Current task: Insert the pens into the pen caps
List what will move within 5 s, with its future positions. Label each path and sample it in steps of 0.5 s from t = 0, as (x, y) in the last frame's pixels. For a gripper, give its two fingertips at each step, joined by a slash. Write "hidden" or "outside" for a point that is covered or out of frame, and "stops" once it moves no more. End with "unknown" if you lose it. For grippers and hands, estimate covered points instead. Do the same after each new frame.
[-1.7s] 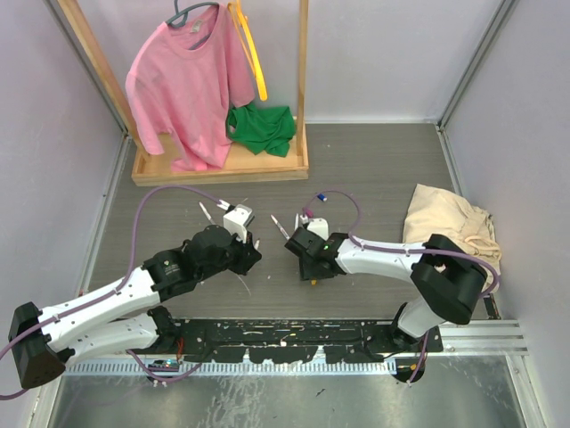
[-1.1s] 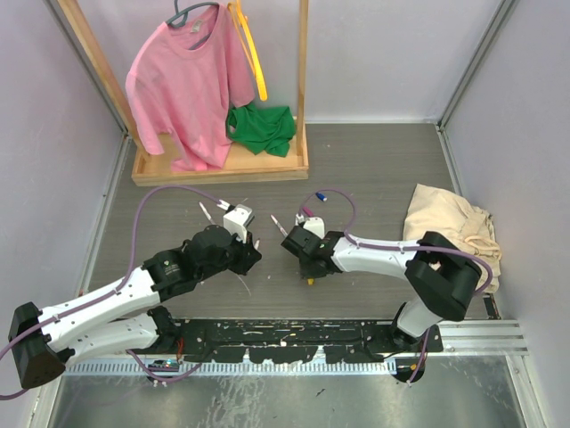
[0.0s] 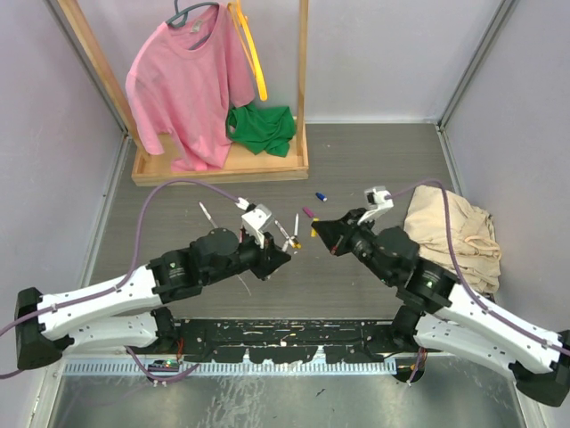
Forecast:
white pen: (281, 253) (292, 252) (298, 251) stops
robot's left gripper: (286, 251)/(288, 253) (304, 249)/(306, 251) stops
robot's right gripper: (315, 222)/(316, 222) (312, 219)/(313, 219) (306, 220)/(307, 220) (308, 218)/(309, 218) (308, 219)/(309, 219) (307, 223)/(307, 222) stops

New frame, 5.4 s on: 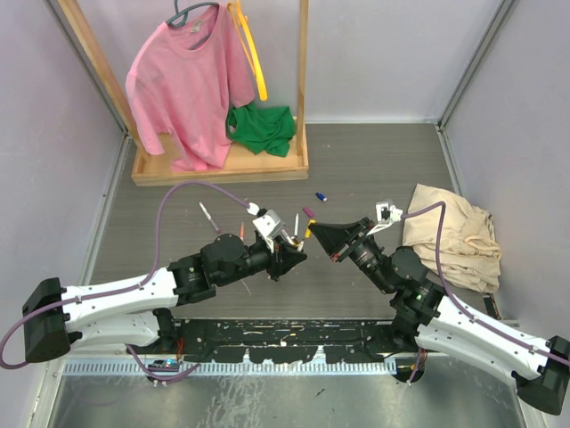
yellow pen cap: (310, 229) (309, 228) (308, 227) (306, 230) (305, 233) (303, 237) (303, 240) (301, 235) (300, 237) (299, 240) (297, 242)
robot's right gripper: (311, 224)/(311, 224) (310, 222)/(311, 221) (310, 221)/(311, 221) (308, 225)/(308, 225) (305, 227)/(306, 227) (305, 235)/(306, 235) (303, 239)/(305, 238) (303, 243)/(310, 238) (299, 221)/(314, 216) (295, 228)/(300, 226) (294, 231)/(297, 229)

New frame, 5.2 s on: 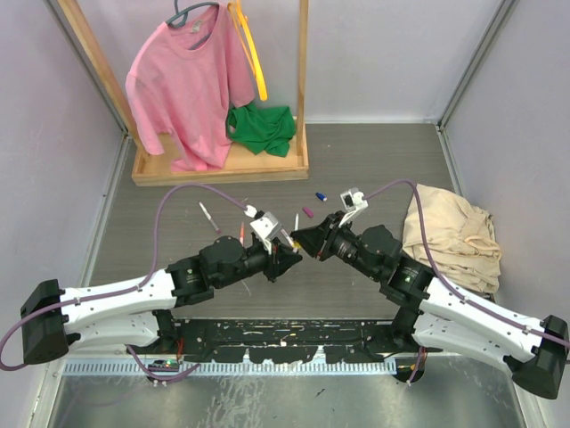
yellow pen cap: (297, 243) hidden hidden hidden hidden hidden hidden hidden hidden (313, 260) (313, 260)
white pen: (294, 254) hidden hidden hidden hidden (296, 277) (296, 259) (267, 253) (255, 258) (249, 261) (249, 261)
robot's left gripper: (299, 252)/(301, 254) (291, 271)/(293, 274) (284, 284)/(286, 286) (283, 286)/(285, 289) (295, 279)/(297, 281) (302, 271)/(304, 274) (303, 253)/(304, 255) (274, 245)/(276, 247) (257, 255)/(259, 257) stops
robot's right gripper: (292, 234)/(295, 233) (284, 258)/(288, 257) (281, 273)/(285, 272) (280, 277)/(284, 276) (289, 269)/(293, 267) (296, 260)/(300, 258) (326, 223)/(331, 222) (316, 241)/(320, 240) (312, 263)/(318, 261) (301, 246)/(310, 242) (298, 243)/(304, 240)

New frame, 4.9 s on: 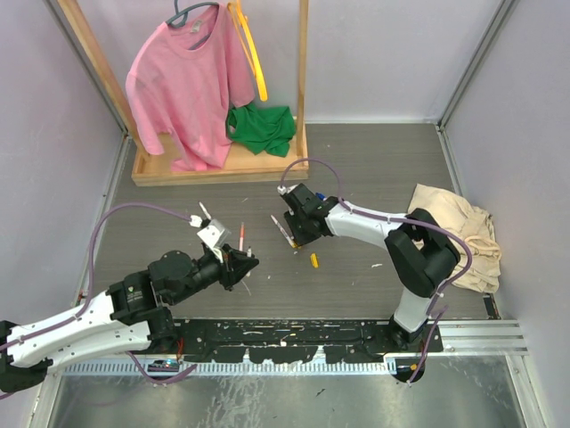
white pen: (249, 261) (249, 261) (249, 261) (250, 260) (251, 260) (252, 259) (253, 258) (268, 252) (291, 253) stops
yellow pen cap with white end: (297, 243) (297, 243) hidden hidden hidden (312, 291) (311, 291) hidden (308, 219) (298, 223) (295, 226)
robot's left gripper: (255, 257)/(257, 259) (255, 257)/(257, 259) (254, 256)/(256, 258) (256, 256)/(258, 258) (258, 256)/(260, 257) (256, 254)/(258, 256) (256, 254)/(258, 256) (276, 247)/(278, 249) (298, 248)/(300, 250) stops
robot's right gripper: (298, 243)/(304, 240) (296, 243)/(302, 240) (297, 242)/(300, 241) (310, 251)/(314, 249) (311, 293)/(317, 291) (305, 289)/(313, 286) (308, 287)/(311, 286) (304, 242)/(307, 242) (304, 214)/(307, 212) (292, 219)/(294, 218) (294, 223)/(296, 221)

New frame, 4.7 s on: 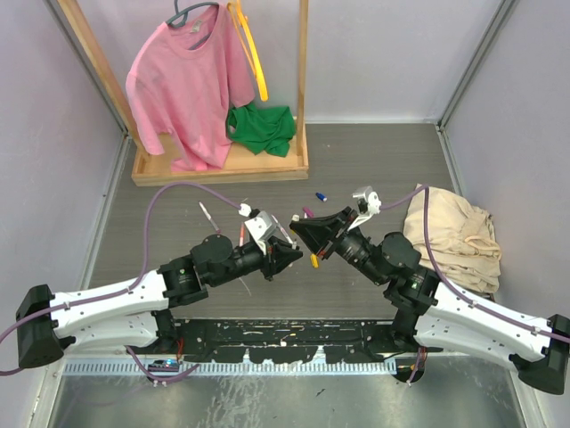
white pen: (292, 253) (292, 253) (292, 253) (291, 253) (290, 255) (285, 265) (281, 270) (284, 254) (288, 244) (289, 248) (289, 249)
yellow pen cap with white end: (294, 226) (296, 227) (296, 229) (294, 233) (292, 240) (290, 250) (287, 254) (286, 239) hidden hidden hidden
robot's left gripper: (299, 249)/(301, 251) (299, 248)/(301, 250) (299, 247)/(301, 250) (298, 247)/(300, 250) (295, 249)/(297, 252) (290, 262)/(292, 264) (286, 266)/(287, 268) (291, 255)/(293, 257) (294, 238)/(296, 239) stops
robot's right gripper: (292, 222)/(294, 220) (295, 223)/(297, 222) (294, 225)/(296, 223) (293, 229)/(295, 227) (290, 236)/(292, 234) (290, 253)/(291, 251) (284, 258)/(286, 256) (283, 249)/(290, 244) (291, 228)/(308, 219) (281, 219)/(299, 212) (280, 224)/(293, 218)

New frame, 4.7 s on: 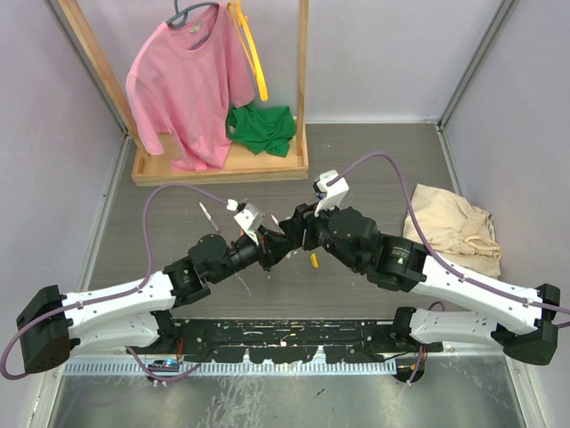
white pen: (289, 249) (289, 249) (289, 249) (289, 249) (289, 249) (287, 253) (284, 260) (282, 264) (280, 266) (280, 267) hidden
robot's left gripper: (295, 238)/(296, 240) (295, 239)/(296, 241) (295, 240)/(296, 242) (295, 238)/(297, 240) (295, 238)/(297, 240) (295, 240)/(296, 242) (291, 246)/(293, 248) (282, 262)/(284, 264) (276, 271)/(278, 273) (285, 245)/(287, 246) (274, 239)/(276, 241)
robot's right gripper: (281, 222)/(297, 216) (281, 224)/(292, 219) (282, 227)/(294, 222) (282, 222)/(295, 217) (284, 216)/(294, 213) (286, 219)/(287, 219) (284, 229)/(287, 228) (274, 249)/(277, 247) (268, 259)/(271, 257) (266, 230)/(275, 226) (268, 221)/(283, 213)

